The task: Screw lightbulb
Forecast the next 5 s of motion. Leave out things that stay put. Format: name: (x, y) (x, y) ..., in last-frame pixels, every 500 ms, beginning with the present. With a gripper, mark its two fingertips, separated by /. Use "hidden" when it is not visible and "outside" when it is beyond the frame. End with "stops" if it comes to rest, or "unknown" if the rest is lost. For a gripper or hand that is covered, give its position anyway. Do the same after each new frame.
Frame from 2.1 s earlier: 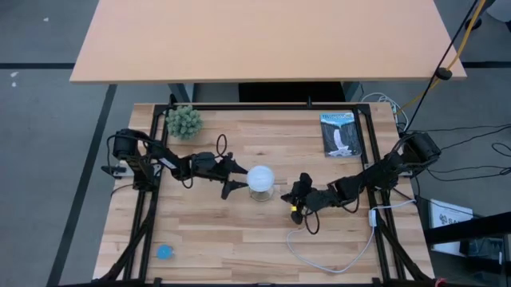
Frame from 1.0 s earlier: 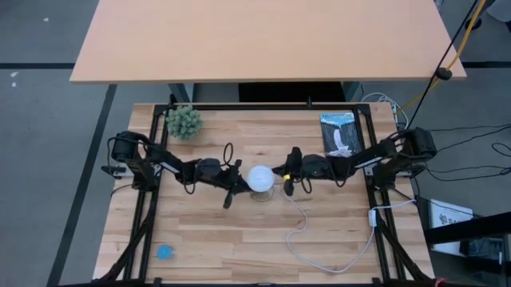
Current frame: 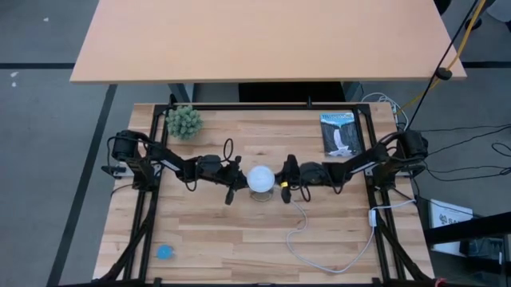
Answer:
white light bulb: (260, 179) (262, 180) (257, 175) (261, 175) (266, 175) (268, 173) (265, 165) (265, 158) (270, 153) (275, 150) (289, 165)
round lamp base with white cord: (261, 190) (261, 190) (262, 195) (264, 199) (266, 203) stops
robot's left gripper: (256, 186)/(256, 186) (257, 187)/(257, 187) (257, 190)/(257, 190) (257, 190)/(257, 190) (256, 189)/(256, 189) (246, 175)/(246, 176) (235, 164)/(235, 164) (235, 164)/(235, 164) (235, 164)/(235, 164) (235, 165)/(235, 165) (235, 168)/(235, 168)
robot's right gripper: (267, 179)/(267, 179) (265, 180)/(265, 180) (263, 181)/(263, 181) (263, 182)/(263, 182) (264, 183)/(264, 183) (274, 175)/(274, 175) (285, 172)/(286, 169) (273, 166)/(279, 154) (264, 163)/(267, 154) (276, 158)/(279, 152) (300, 172)/(304, 165)

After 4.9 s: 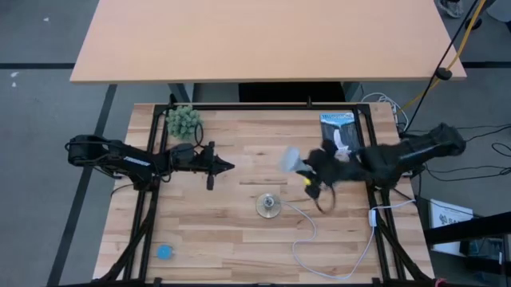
white light bulb: (294, 161) (271, 180) (259, 187) (262, 192) (264, 192) (264, 193) (265, 195) (267, 197) (268, 199) (270, 200) (268, 195)
robot's left gripper: (235, 167)/(235, 167) (235, 171)/(235, 171) (243, 186)/(243, 186) (250, 192)/(250, 192) (255, 194)/(255, 194) stops
robot's right gripper: (298, 170)/(301, 163) (276, 189)/(279, 183) (258, 193)/(261, 186) (265, 200)/(269, 193) (264, 199)/(269, 191) (265, 201)/(269, 192) (265, 201)/(271, 191) (267, 204)/(272, 193) (268, 208)/(272, 197) (269, 206)/(274, 196) (270, 204)/(274, 193)

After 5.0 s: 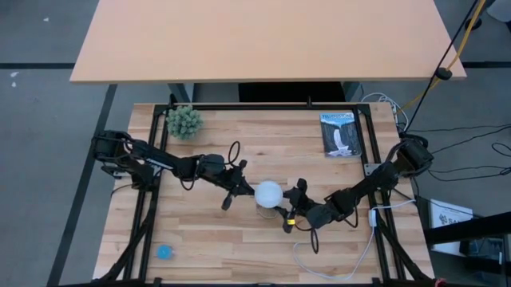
robot's left gripper: (257, 194)/(257, 194) (257, 194)/(257, 194) (254, 196)/(254, 196) (257, 206)/(257, 206) (261, 207)/(261, 207) (262, 204)/(262, 204) (262, 204)/(262, 204) (263, 201)/(263, 201) (264, 194)/(264, 194) (260, 205)/(260, 205) (263, 197)/(263, 197)
robot's right gripper: (270, 204)/(274, 193) (271, 205)/(276, 195) (283, 202)/(287, 193) (293, 207)/(293, 206) (283, 200)/(283, 200) (277, 195)/(277, 195) (274, 196)/(274, 196) (273, 199)/(273, 199) (273, 210)/(273, 210) (274, 202)/(274, 202) (273, 204)/(273, 204)

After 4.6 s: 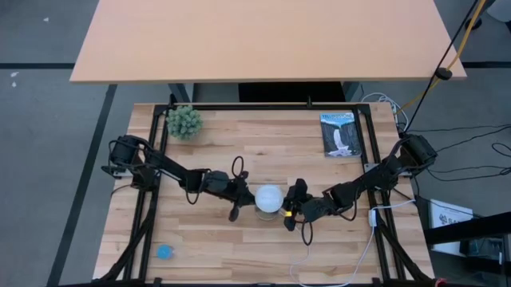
robot's right gripper: (274, 202)/(274, 202) (273, 207)/(273, 207) (275, 202)/(275, 202) (273, 202)/(273, 202) (274, 203)/(274, 203) (273, 202)/(273, 202) (276, 209)/(276, 209) (277, 200)/(277, 200) (281, 203)/(281, 203) (300, 199)/(300, 199) (282, 202)/(282, 202)

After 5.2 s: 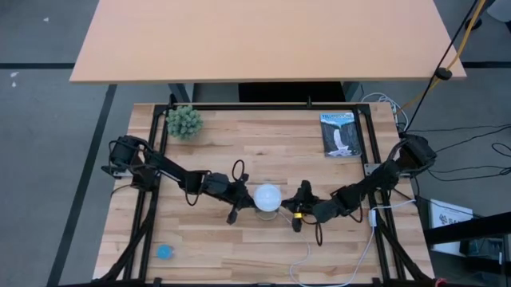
robot's right gripper: (279, 203)/(279, 203) (277, 201)/(277, 201) (275, 201)/(275, 201) (275, 199)/(275, 199) (270, 201)/(270, 201) (270, 201)/(270, 201) (271, 199)/(271, 199) (271, 214)/(271, 214) (273, 197)/(273, 197) (271, 202)/(271, 202) (274, 199)/(274, 199)

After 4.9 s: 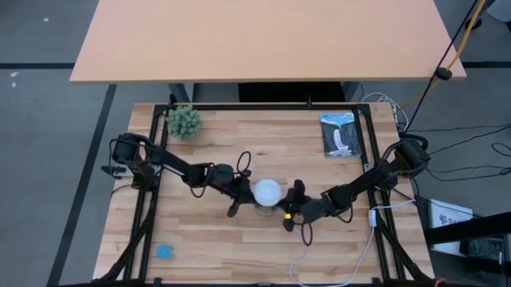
robot's left gripper: (260, 203)/(260, 203) (261, 200)/(261, 200) (261, 198)/(261, 198) (262, 197)/(262, 197) (263, 191)/(263, 191) (262, 197)/(262, 197) (263, 190)/(263, 190) (260, 194)/(260, 194) (260, 198)/(260, 198) (262, 195)/(262, 195) (262, 193)/(262, 193)
robot's right gripper: (272, 204)/(272, 204) (271, 197)/(271, 197) (271, 208)/(271, 208) (272, 194)/(272, 194) (269, 203)/(269, 203) (274, 192)/(274, 192) (271, 196)/(271, 196) (270, 204)/(270, 204) (276, 191)/(276, 191) (273, 192)/(273, 192) (270, 197)/(270, 197)

